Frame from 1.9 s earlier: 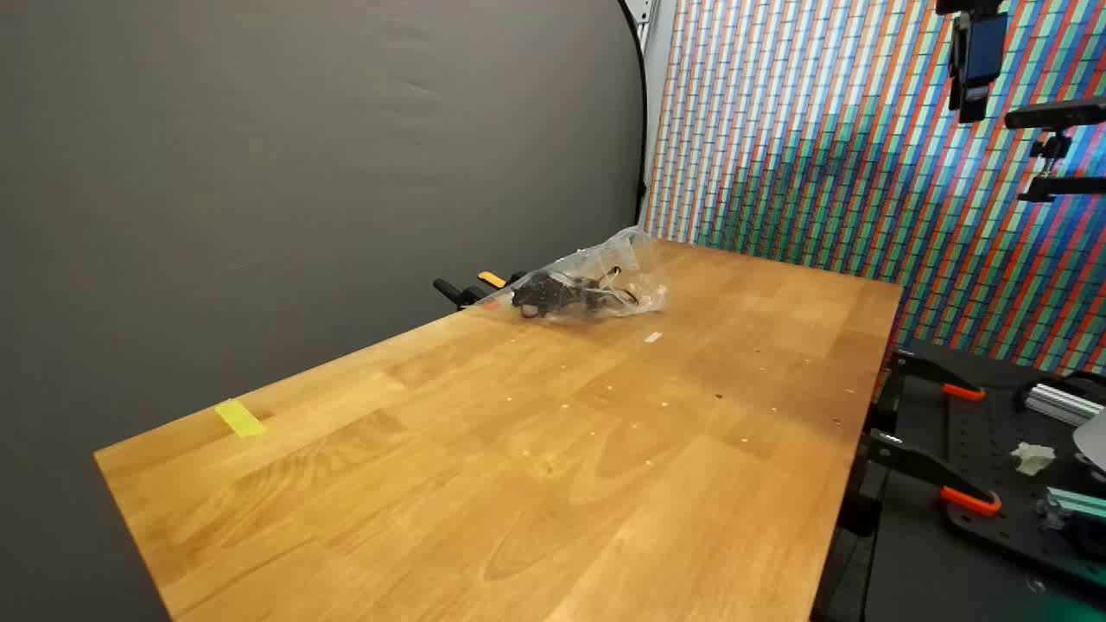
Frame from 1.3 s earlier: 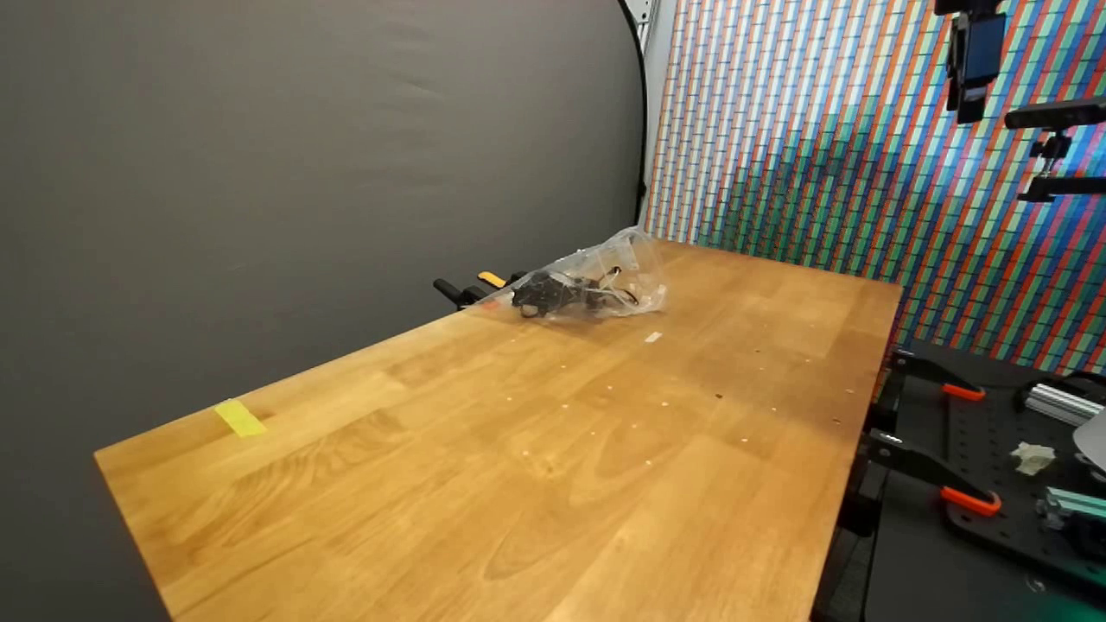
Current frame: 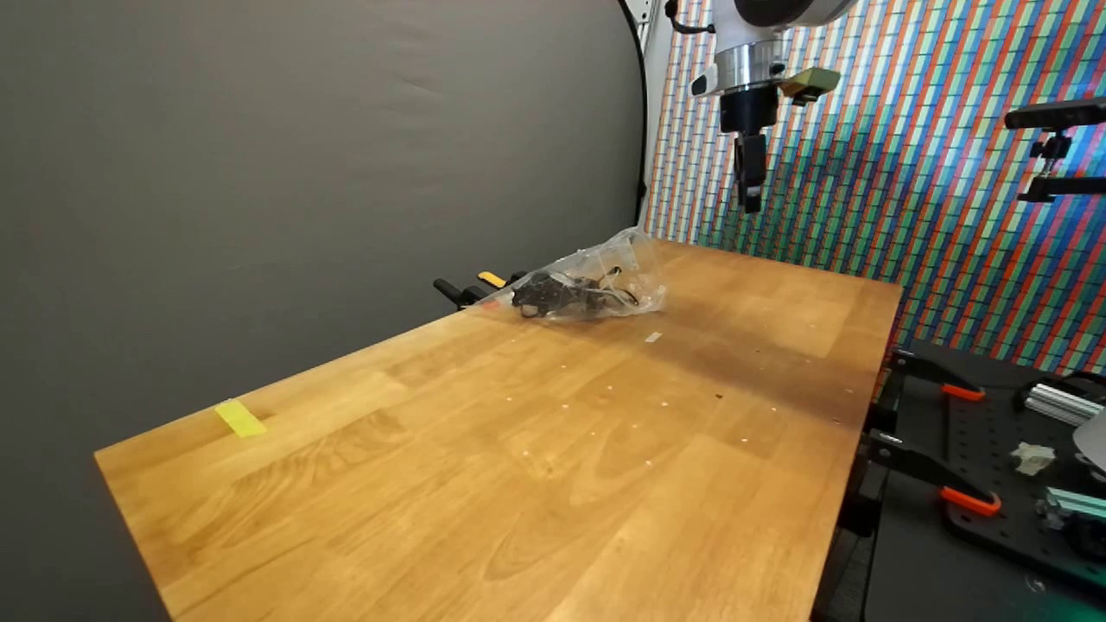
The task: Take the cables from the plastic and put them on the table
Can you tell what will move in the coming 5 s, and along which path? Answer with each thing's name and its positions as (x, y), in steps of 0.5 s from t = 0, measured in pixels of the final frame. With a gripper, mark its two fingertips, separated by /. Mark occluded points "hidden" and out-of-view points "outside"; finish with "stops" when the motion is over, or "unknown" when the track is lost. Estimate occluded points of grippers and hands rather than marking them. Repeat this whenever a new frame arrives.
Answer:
black cable harness: (567, 294) (567, 294) (567, 294) (567, 294) (567, 294) (567, 294) (566, 293) (565, 290) (583, 288) (603, 286) (648, 272)
gripper: (746, 205)/(754, 213) (703, 241)/(710, 253) (669, 269)/(672, 281) (639, 276)/(637, 292) (618, 279)/(616, 297) (615, 282)/(616, 301) (614, 291)/(615, 304) (609, 293)/(609, 295) (621, 295)/(622, 297) (653, 265)/(653, 267) (695, 230)/(695, 231)

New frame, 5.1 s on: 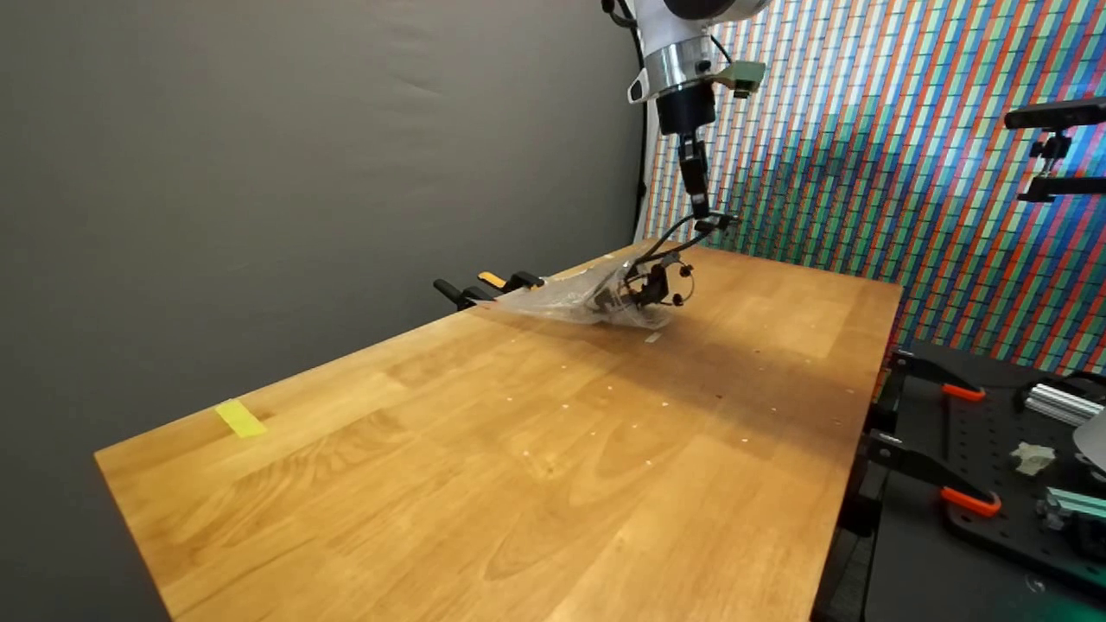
black cable harness: (660, 268) (675, 242) (618, 248) (559, 304) (546, 316) (493, 338) (503, 328) (544, 325) (592, 322) (629, 324) (638, 342)
gripper: (703, 217)/(703, 218) (709, 169)/(708, 169) (646, 129)/(643, 126) (591, 190)/(587, 186) (577, 231)/(572, 228) (520, 131)/(512, 123) (504, 150)/(496, 145) (577, 195)/(571, 192) (657, 215)/(652, 213) (716, 226)/(711, 224) (744, 232)/(717, 223)

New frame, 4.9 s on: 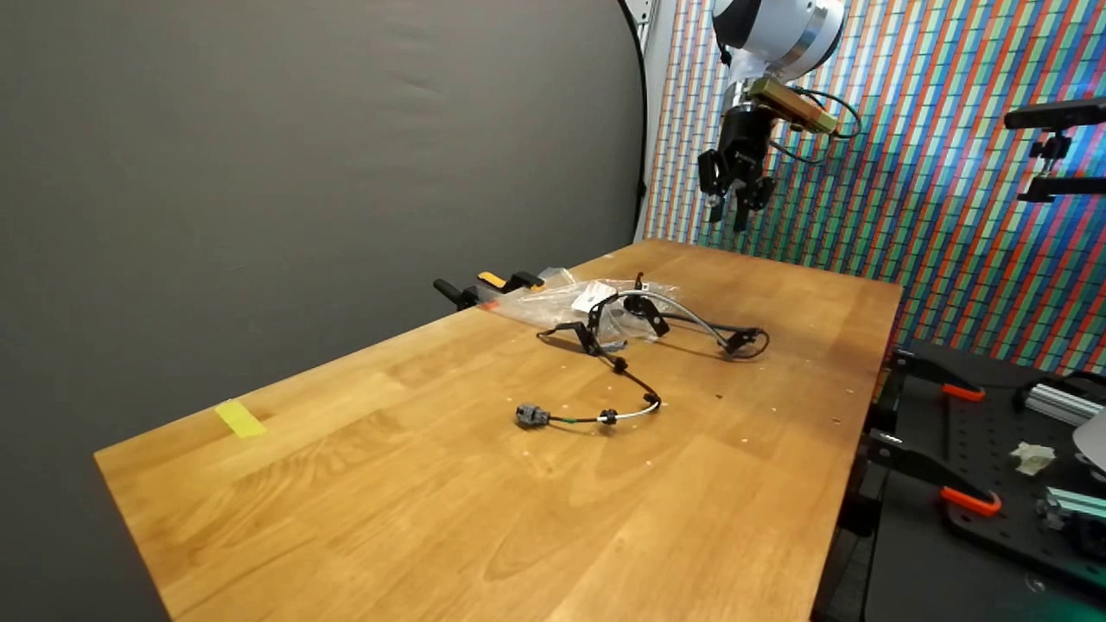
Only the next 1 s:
gripper: (740, 233)/(719, 224) (749, 215)/(711, 210) (728, 185)/(696, 195)

